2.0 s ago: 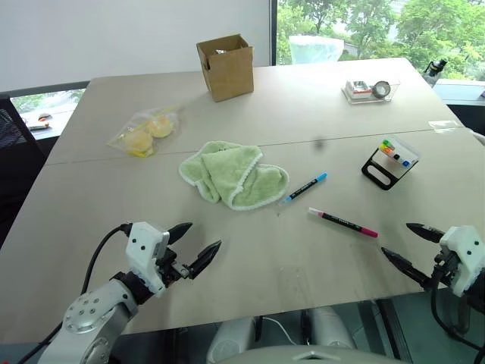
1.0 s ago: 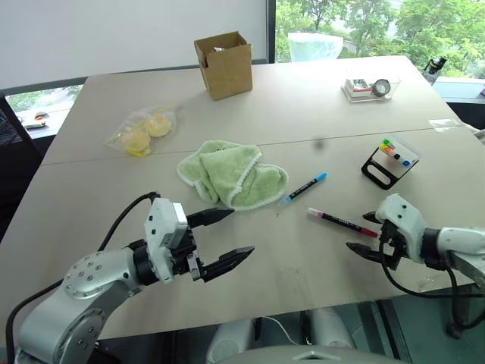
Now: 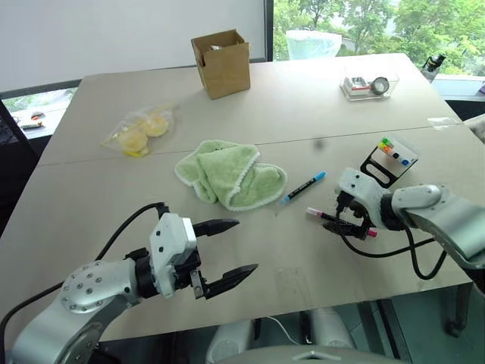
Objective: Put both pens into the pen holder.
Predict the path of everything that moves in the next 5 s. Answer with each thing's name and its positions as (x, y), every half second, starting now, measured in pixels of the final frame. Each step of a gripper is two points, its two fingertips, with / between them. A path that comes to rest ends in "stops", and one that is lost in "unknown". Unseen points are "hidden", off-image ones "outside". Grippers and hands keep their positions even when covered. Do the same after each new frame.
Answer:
black pen with pink ends: (343, 222) (343, 222) (339, 231) (340, 121) (380, 88) (385, 119) (388, 129) (385, 154) hidden hidden (377, 152)
black pen with blue ends: (303, 189) (303, 189) (303, 189) (299, 188) (296, 187) (296, 187) (296, 187) (296, 187) (296, 187) (296, 187) (290, 186)
left gripper: (240, 222)/(258, 265) (239, 228)/(261, 271) (244, 231)/(270, 276) (254, 224)/(280, 270) (253, 220)/(280, 266) (252, 196)/(283, 241) (243, 180)/(277, 222) (228, 171)/(265, 208) (167, 152)/(204, 154) (167, 149)/(196, 136) (230, 162)/(258, 179)
right gripper: (337, 199)/(321, 225) (331, 205)/(318, 231) (324, 222)/(319, 227) (338, 100)/(334, 104) (377, 74)/(372, 79) (383, 106)/(375, 112) (389, 104)/(375, 113) (399, 68)/(359, 97) (326, 89)/(294, 110) (318, 130)/(292, 152) (307, 167)/(301, 198)

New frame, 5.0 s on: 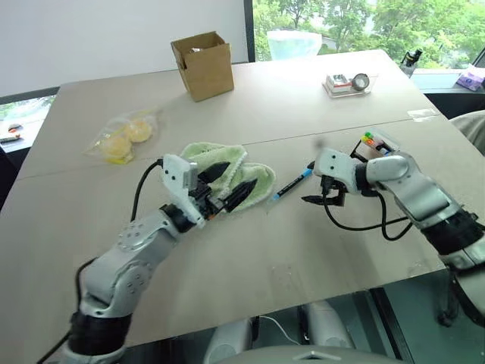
black pen with blue ends: (290, 186) (292, 185) (302, 185) (311, 194) (304, 194) (302, 184) (353, 86) (380, 93) (380, 113) (378, 145) hidden
left gripper: (230, 162)/(258, 179) (235, 185)/(259, 211) (233, 194)/(259, 218) (232, 201)/(258, 226) (230, 205)/(253, 235) (217, 175)/(235, 206) (247, 155)/(258, 187) (257, 163)/(268, 196) (260, 161)/(273, 193) (255, 161)/(268, 192) (213, 174)/(240, 191)
right gripper: (307, 167)/(301, 198) (293, 169)/(294, 195) (306, 178)/(306, 189) (318, 188)/(320, 205) (296, 191)/(295, 203) (289, 177)/(286, 183) (350, 65)/(344, 71) (381, 75)/(372, 80) (380, 97)/(370, 102) (397, 100)/(361, 120) (354, 141)/(326, 165)

